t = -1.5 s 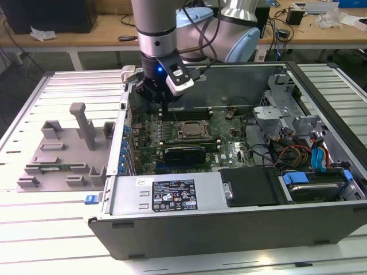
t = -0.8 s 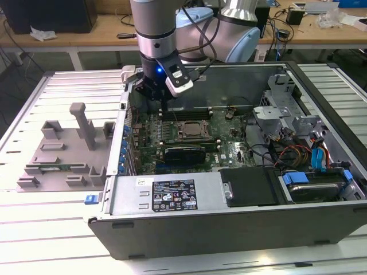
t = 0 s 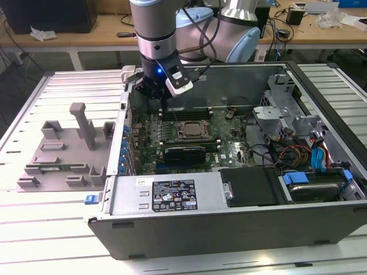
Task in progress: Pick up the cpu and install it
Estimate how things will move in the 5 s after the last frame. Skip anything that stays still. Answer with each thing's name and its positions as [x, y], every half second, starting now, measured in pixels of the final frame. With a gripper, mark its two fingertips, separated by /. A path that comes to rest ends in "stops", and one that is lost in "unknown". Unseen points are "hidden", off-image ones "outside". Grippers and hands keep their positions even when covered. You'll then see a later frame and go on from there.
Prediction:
metal CPU socket locking lever: [175, 116] [179, 116] [182, 116] [185, 116] [189, 116] stops
gripper: [166, 106]/[165, 106] [166, 105]/[165, 105] [171, 105]/[171, 105] [179, 105]/[179, 105] [180, 105]/[180, 105] [180, 107]/[180, 107] [181, 109]/[181, 109] [183, 111]/[183, 111] [183, 112]/[183, 112] [187, 113]/[187, 113] [189, 114]/[189, 114]

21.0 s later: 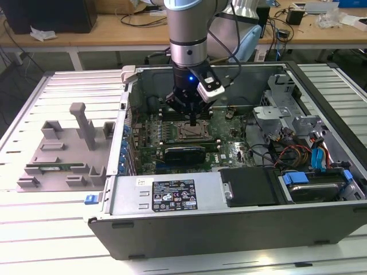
gripper: [194, 125]/[193, 125] [194, 125]/[193, 125] [194, 121]/[194, 121] [194, 120]/[194, 120] [194, 120]/[194, 120] [194, 120]/[194, 120] [194, 120]/[194, 120] [194, 122]/[194, 122] [195, 125]/[195, 125] [195, 127]/[195, 127] [189, 132]/[188, 132]

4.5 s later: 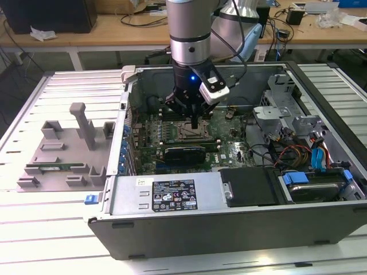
gripper: [195, 127]/[195, 127] [189, 132]/[188, 132] [188, 134]/[188, 134] [187, 135]/[187, 135] [186, 136]/[186, 136] [185, 137]/[184, 137] [183, 138]/[183, 138] [182, 140]/[182, 140] stops

